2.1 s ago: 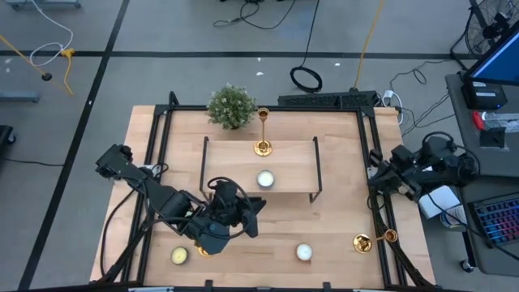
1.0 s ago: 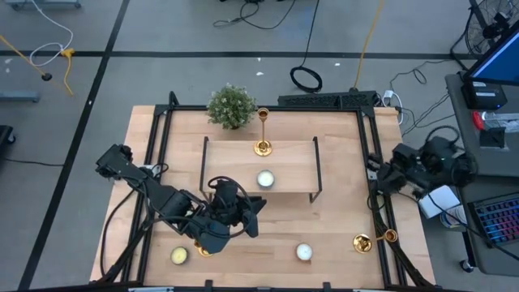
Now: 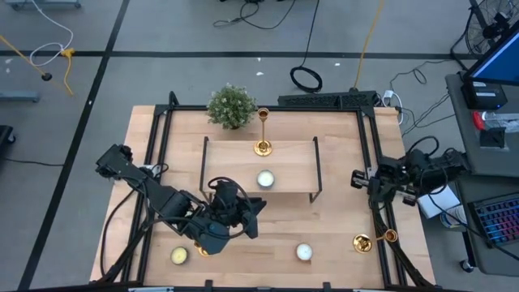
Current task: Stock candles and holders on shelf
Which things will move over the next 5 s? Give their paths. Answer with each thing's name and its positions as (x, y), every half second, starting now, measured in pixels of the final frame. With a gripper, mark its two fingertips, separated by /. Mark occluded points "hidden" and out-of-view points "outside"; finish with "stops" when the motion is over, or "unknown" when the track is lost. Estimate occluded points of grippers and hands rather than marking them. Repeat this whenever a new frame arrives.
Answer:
robot's right gripper: (376, 202)/(376, 202) (380, 214)/(380, 214) (384, 224)/(384, 224) (386, 227)/(386, 227) (370, 214)/(370, 214) (356, 195)/(356, 195) (356, 191)/(356, 191) (363, 207)/(363, 207) (363, 215)/(363, 215) (359, 212)/(359, 212) (371, 213)/(371, 213)

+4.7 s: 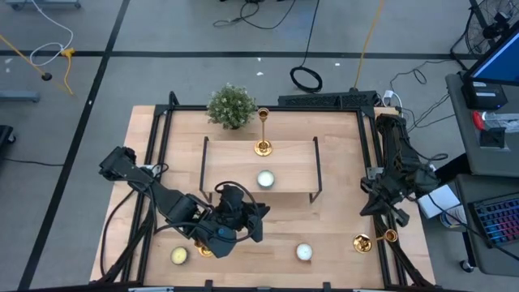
robot's left gripper: (266, 204)/(270, 207) (266, 204)/(270, 207) (266, 202)/(271, 205) (266, 203)/(271, 206) (266, 204)/(271, 207) (265, 207)/(269, 211) (266, 208)/(269, 211) (265, 210)/(269, 214) (265, 210)/(269, 213) (270, 222)/(274, 227) (275, 226)/(279, 231)
robot's right gripper: (363, 214)/(363, 214) (367, 210)/(367, 210) (366, 215)/(366, 215) (358, 219)/(358, 219) (337, 203)/(337, 203) (351, 219)/(349, 218) (350, 217)/(346, 211) (357, 221)/(353, 215) (369, 229)/(371, 227) (378, 233)/(383, 233) (377, 236)/(383, 235)

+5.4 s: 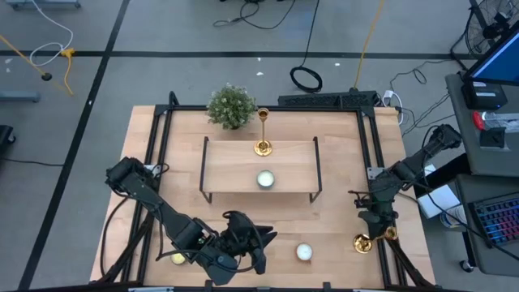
tall gold candlestick holder: (375, 238) (379, 242) (380, 242) (376, 248) (362, 251) (335, 237) (316, 225) (311, 223) (308, 224) (308, 225) (306, 232)
robot's left gripper: (274, 228)/(278, 233) (274, 230)/(277, 235) (274, 229)/(277, 234) (279, 230)/(282, 236) (296, 223)/(299, 230) (292, 212)/(293, 219) (284, 209)/(282, 223) (292, 215)/(287, 230) (285, 212)/(281, 224) (288, 210)/(286, 222) (287, 217)/(286, 220)
robot's right gripper: (374, 240)/(380, 239) (379, 247)/(383, 245) (377, 247)/(378, 247) (374, 254)/(374, 254) (356, 258)/(356, 258) (321, 239)/(321, 239) (304, 223)/(304, 223) (297, 222)/(297, 222) stops

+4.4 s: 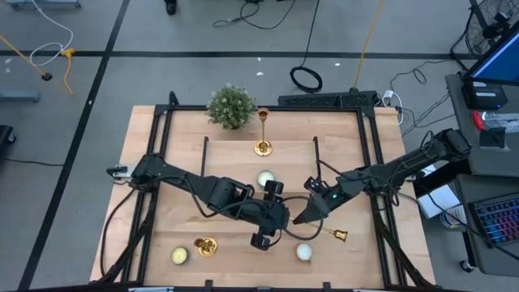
tall gold candlestick holder: (308, 224) (306, 231) (304, 238) (308, 239) (319, 231) (316, 211) (294, 191) (267, 177) (235, 171) (212, 177) (202, 190)
robot's left gripper: (288, 211)/(285, 224) (287, 218)/(286, 220) (285, 226)/(284, 227) (285, 241)/(285, 242) (296, 233)/(296, 234) (298, 216)/(298, 217) (282, 194)/(283, 196) (255, 191)/(256, 192) (227, 185)/(228, 186) (222, 189)/(223, 190) (215, 183)/(216, 184)
robot's right gripper: (293, 223)/(293, 223) (293, 224)/(294, 224) (293, 223)/(293, 223) (291, 214)/(289, 215) (289, 204)/(286, 204) (290, 197)/(286, 197) (293, 195)/(288, 194) (296, 193)/(290, 192) (300, 191)/(292, 190) (309, 182)/(300, 178) (304, 185)/(295, 180)

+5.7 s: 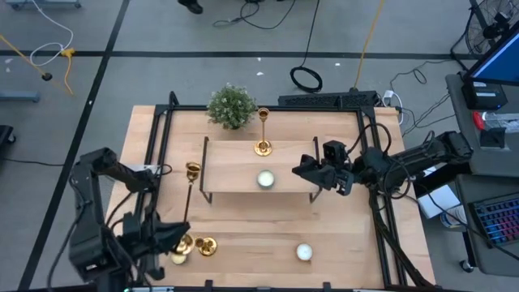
tall gold candlestick holder: (187, 208) (223, 215) (260, 221) (263, 201) (259, 185) (262, 182) (266, 183) (274, 181) stops
robot's left gripper: (191, 224)/(191, 225) (244, 254)/(244, 255) (267, 246)/(267, 248) (257, 211)/(257, 213) (258, 199)/(258, 200) (261, 199)/(260, 200) (262, 199)/(261, 200) (271, 198)/(271, 199) stops
robot's right gripper: (300, 175)/(292, 171) (302, 180)/(293, 176) (326, 194)/(313, 189) (322, 204)/(311, 197) (297, 208)/(292, 196) (281, 193)/(276, 183) (277, 190)/(272, 181) (276, 191)/(272, 181) (274, 189)/(271, 180) (273, 187)/(272, 183) (272, 186)/(272, 186)

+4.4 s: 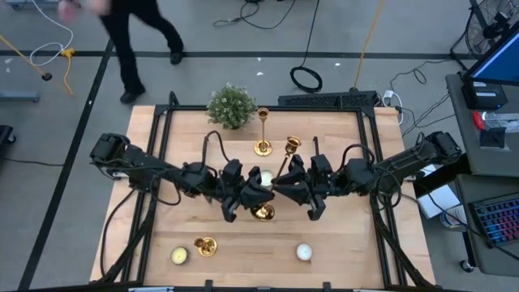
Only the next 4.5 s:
tall gold candlestick holder: (277, 179) (276, 183) (275, 187) (278, 192) (281, 197) (281, 197) (279, 193) (276, 193) (275, 189) (274, 188)
robot's left gripper: (273, 197)/(272, 197) (273, 197)/(272, 198) (277, 203)/(275, 207) (276, 204)/(273, 210) (278, 190)/(277, 196) (280, 184)/(280, 191) (281, 180)/(280, 186) (281, 178)/(281, 185) (280, 186)/(280, 187) (280, 188)/(280, 188)
robot's right gripper: (274, 188)/(272, 182) (272, 186)/(272, 185) (272, 191)/(272, 190) (277, 196)/(277, 196) (278, 200)/(278, 200) (278, 199)/(278, 199) (277, 195)/(277, 194) (273, 195)/(273, 194) (272, 191)/(272, 191) (273, 196)/(272, 190)

